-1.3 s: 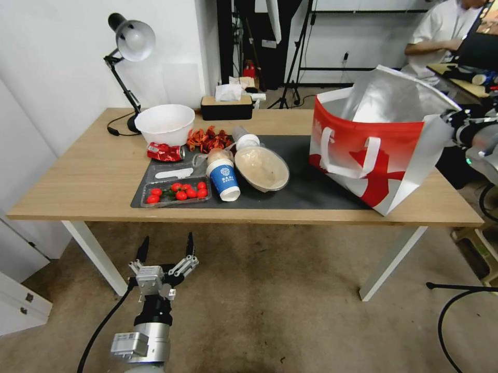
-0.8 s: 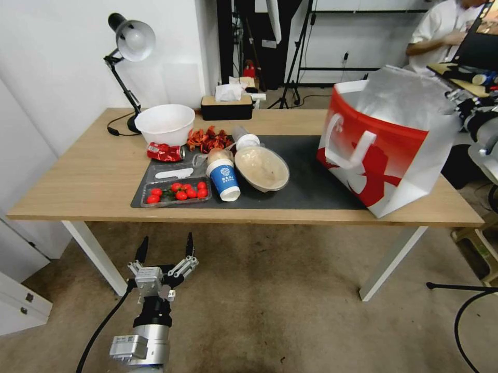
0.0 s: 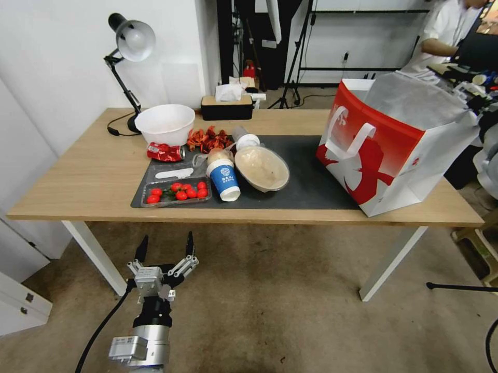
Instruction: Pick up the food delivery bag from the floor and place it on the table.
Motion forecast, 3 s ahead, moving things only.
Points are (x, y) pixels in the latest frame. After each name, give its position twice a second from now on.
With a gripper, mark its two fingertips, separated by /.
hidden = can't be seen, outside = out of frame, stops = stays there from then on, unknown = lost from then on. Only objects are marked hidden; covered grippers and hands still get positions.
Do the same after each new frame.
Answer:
robot's left gripper: (149, 236)/(191, 232) (146, 234)/(189, 230) (145, 232)/(189, 228) (141, 229)/(186, 225) (141, 223)/(188, 220) (150, 228)/(195, 226) (150, 229)/(195, 227)
robot's right gripper: (494, 100)/(460, 78) outside/(459, 72) outside/(448, 70) (440, 108)/(392, 111) (414, 188)/(367, 190) (417, 236)/(367, 230) (416, 233)/(366, 227)

